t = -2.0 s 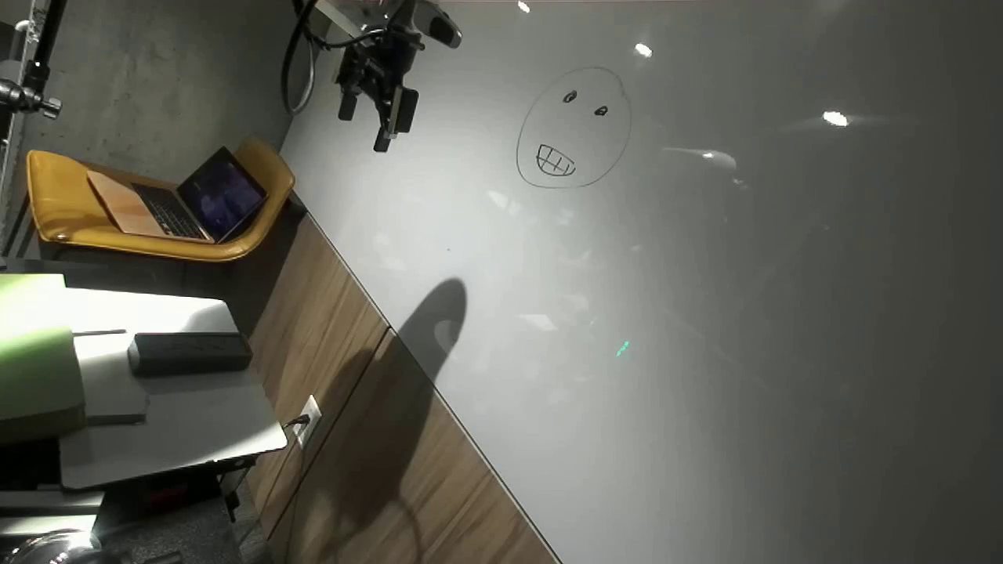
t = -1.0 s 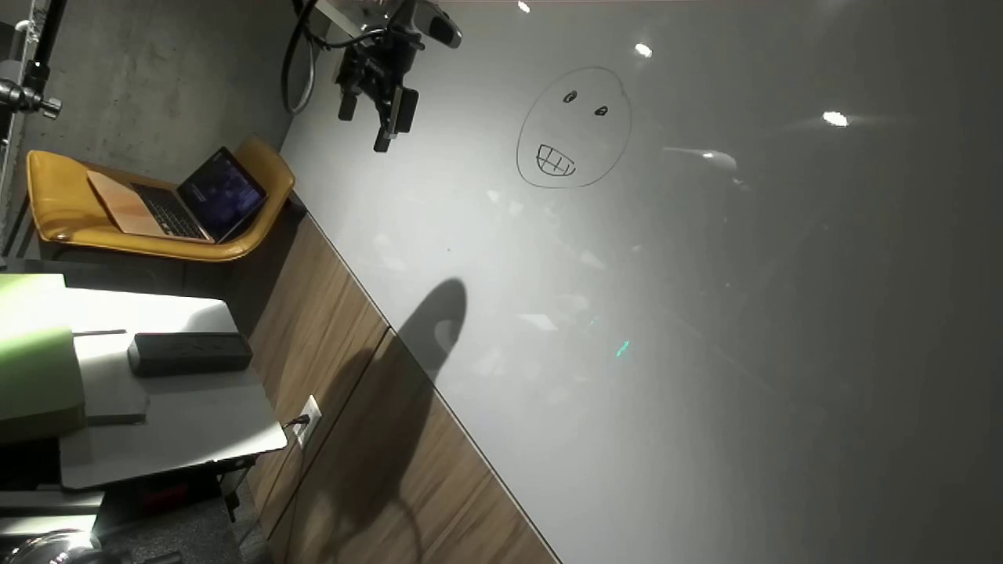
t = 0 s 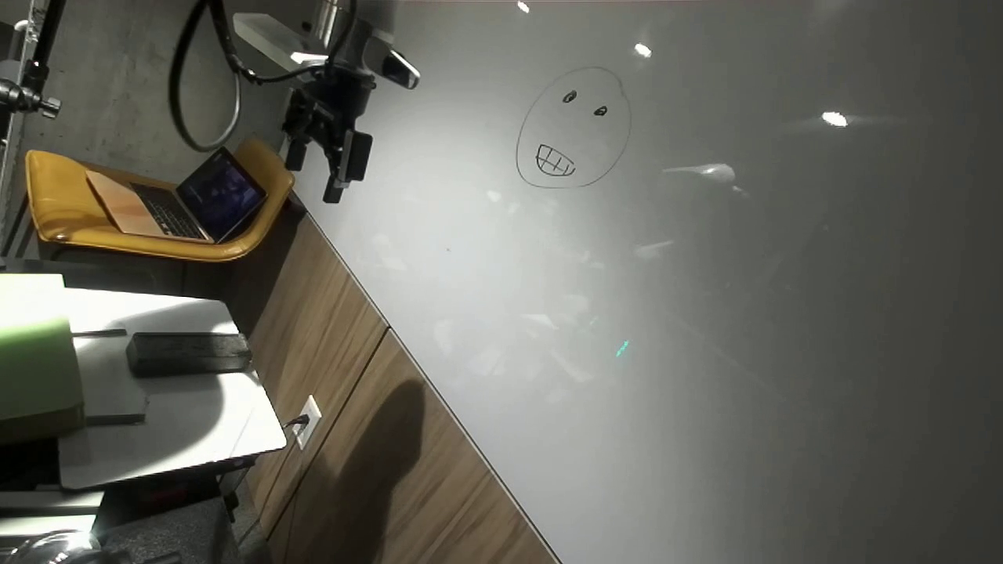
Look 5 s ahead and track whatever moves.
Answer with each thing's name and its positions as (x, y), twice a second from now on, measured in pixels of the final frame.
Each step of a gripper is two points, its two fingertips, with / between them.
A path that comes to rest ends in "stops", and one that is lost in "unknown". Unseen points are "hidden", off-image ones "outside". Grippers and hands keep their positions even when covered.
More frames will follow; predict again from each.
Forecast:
gripper: (304, 198)/(266, 166) (273, 251)/(236, 217) (251, 307)/(218, 270) (241, 316)/(211, 279) (222, 321)/(192, 283) (193, 338)/(162, 297) (168, 357)/(136, 315) (237, 363)/(202, 328) (231, 354)/(199, 317) (203, 338)/(173, 300) (183, 356)/(155, 315)

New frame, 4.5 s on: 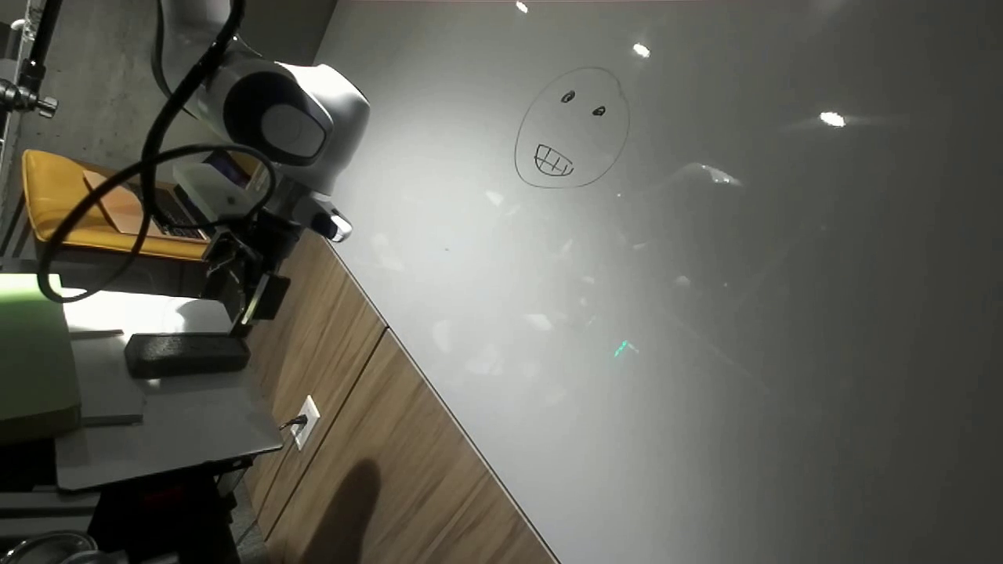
black whiteboard eraser: (188, 354) (190, 357) (192, 359) (248, 326) (341, 269) (422, 216) (495, 166) (519, 148) (528, 150) (555, 186) (597, 239)
gripper: (202, 339)/(172, 301) (181, 357)/(154, 316) (157, 374)/(141, 348) (195, 362)/(179, 340) (315, 279)/(296, 262) (409, 225)/(391, 213) (489, 170)/(472, 161) (515, 150)/(498, 143) (519, 155)/(502, 149) (547, 192)/(528, 187) (597, 252)/(576, 246)

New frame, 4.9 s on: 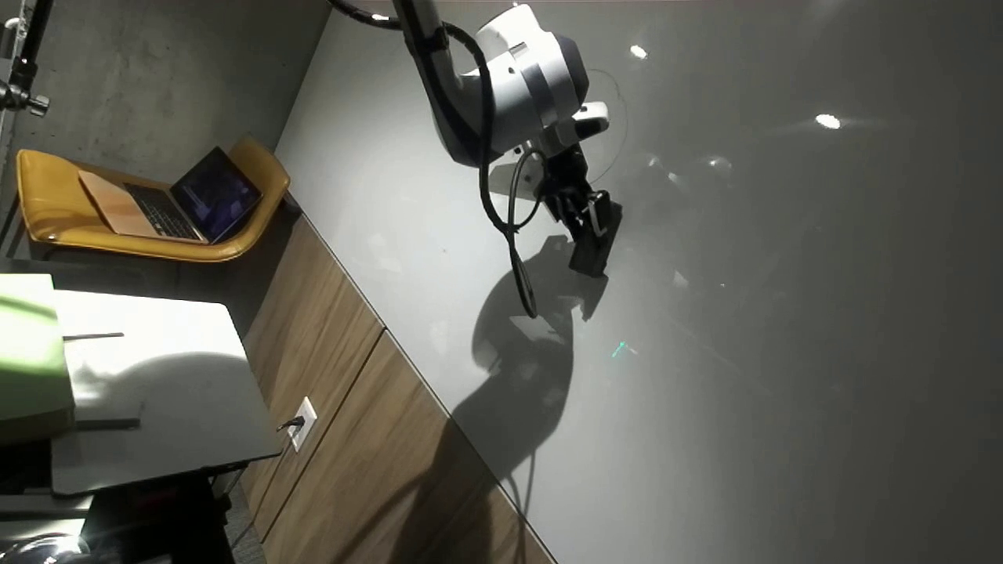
black whiteboard eraser: (596, 238) (607, 246) (617, 254) (619, 254) (620, 254) (620, 254) (621, 254) (621, 254) (621, 254) (622, 254) (611, 206)
gripper: (590, 247)/(570, 242) (608, 263)/(589, 255) (609, 264)/(591, 255) (612, 265)/(591, 256) (614, 266)/(591, 256) (615, 266)/(591, 257) (615, 266)/(591, 257) (615, 267)/(591, 257) (616, 267)/(591, 257) (616, 267)/(591, 257) (613, 234)/(586, 225)

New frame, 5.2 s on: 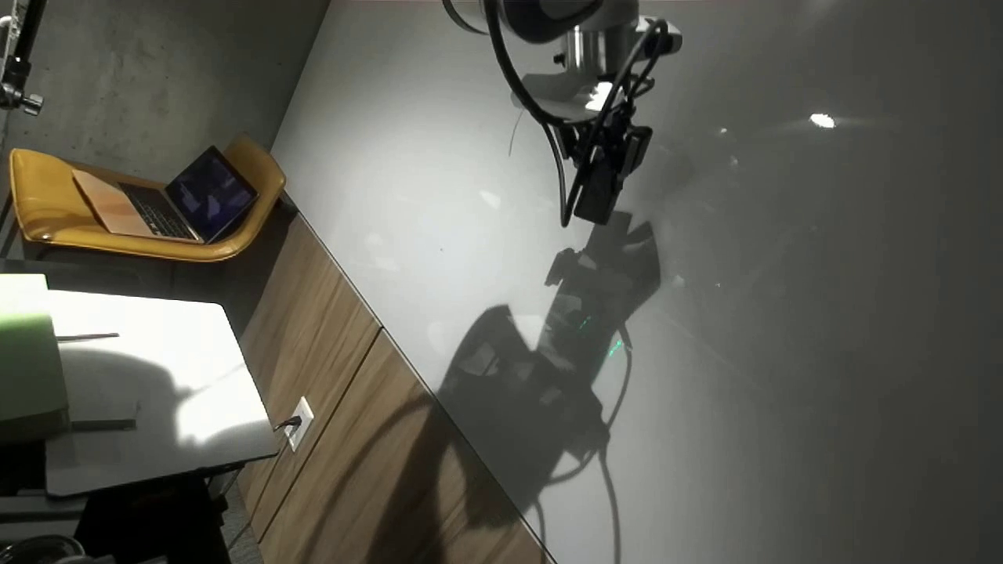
black whiteboard eraser: (605, 177) (553, 73) (520, 63) (532, 85) (529, 73) (527, 61) (535, 60) (560, 75) (585, 91) (670, 155) (627, 145)
gripper: (606, 196)/(578, 187) (561, 81)/(531, 75) (512, 66)/(485, 62) (566, 115)/(540, 114) (608, 134)/(583, 133) (577, 78)/(553, 78) (526, 67)/(505, 65) (530, 73)/(509, 71) (596, 101)/(572, 101) (684, 167)/(654, 168) (637, 156)/(611, 155)

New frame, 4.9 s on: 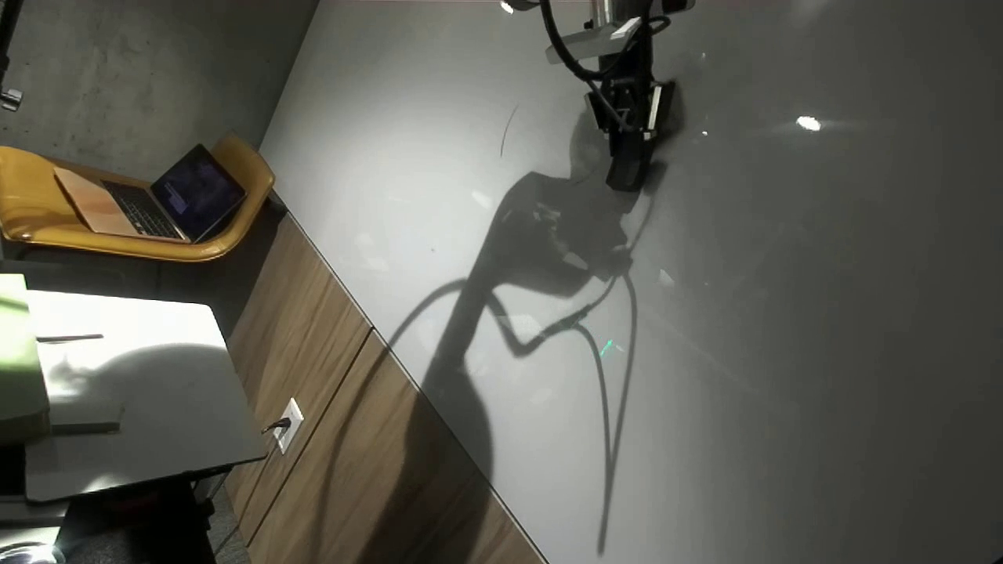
black whiteboard eraser: (635, 147) (580, 130) (550, 124) (521, 120) (512, 124) (565, 158) (600, 183) (591, 188) (572, 181) (509, 143) (437, 138)
gripper: (645, 159)/(619, 158) (589, 142)/(566, 140) (505, 106)/(486, 101) (497, 116)/(478, 111) (518, 137)/(499, 133) (581, 173)/(559, 171) (608, 196)/(584, 195) (597, 199)/(573, 196) (589, 201)/(567, 197) (509, 139)/(489, 135) (453, 131)/(432, 126)

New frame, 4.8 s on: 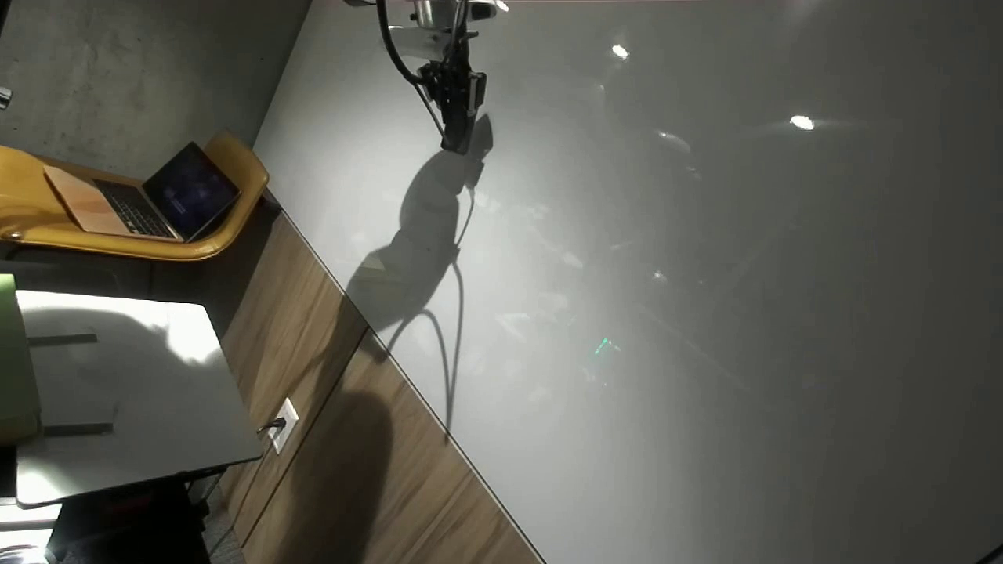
black whiteboard eraser: (461, 114) (403, 174) (344, 234) (288, 285) (237, 299) (220, 324) (205, 344) (199, 357) stops
gripper: (473, 127)/(453, 122) (420, 149)/(397, 145) (352, 233)/(326, 226) (292, 296)/(266, 285) (245, 307)/(221, 292) (223, 334)/(206, 315) (206, 353)/(191, 333) (201, 366)/(186, 345) (217, 366)/(192, 335) (227, 369)/(200, 335) (239, 340)/(207, 302)

